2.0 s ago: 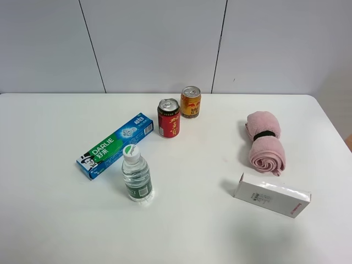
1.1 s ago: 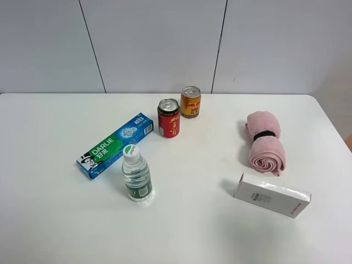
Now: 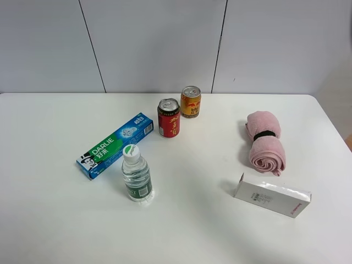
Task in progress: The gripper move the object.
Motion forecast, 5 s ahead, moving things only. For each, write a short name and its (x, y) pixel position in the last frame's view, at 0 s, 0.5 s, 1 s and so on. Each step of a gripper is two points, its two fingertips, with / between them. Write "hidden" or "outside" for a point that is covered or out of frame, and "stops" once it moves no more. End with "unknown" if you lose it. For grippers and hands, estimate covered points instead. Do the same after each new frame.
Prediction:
red drink can: (169, 118) (169, 118) (169, 118) (169, 118) (173, 107) (181, 90) (205, 28) (294, 23) (349, 79) (351, 136) (342, 141)
black robot gripper: outside (151, 97)/(180, 76) (155, 108)/(182, 88) (155, 120)/(182, 103) (161, 114)/(184, 100) (168, 97)/(190, 84) (187, 32)/(216, 19) (269, 24)/(299, 10) (333, 78)/(348, 64) (334, 141)/(346, 124) (323, 145)/(334, 128)

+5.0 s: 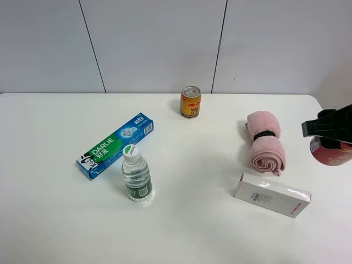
red drink can: (341, 142) (340, 141) (351, 128) (341, 131) (323, 132) (314, 137) stops
black robot gripper: (322, 146)/(333, 129) (322, 145)/(333, 128) (340, 127)/(350, 116) (326, 132)/(335, 120) (311, 138)/(317, 125) (303, 143)/(308, 129) (300, 144)/(303, 129) (303, 143)/(305, 128) (336, 121)/(328, 115) outside outside

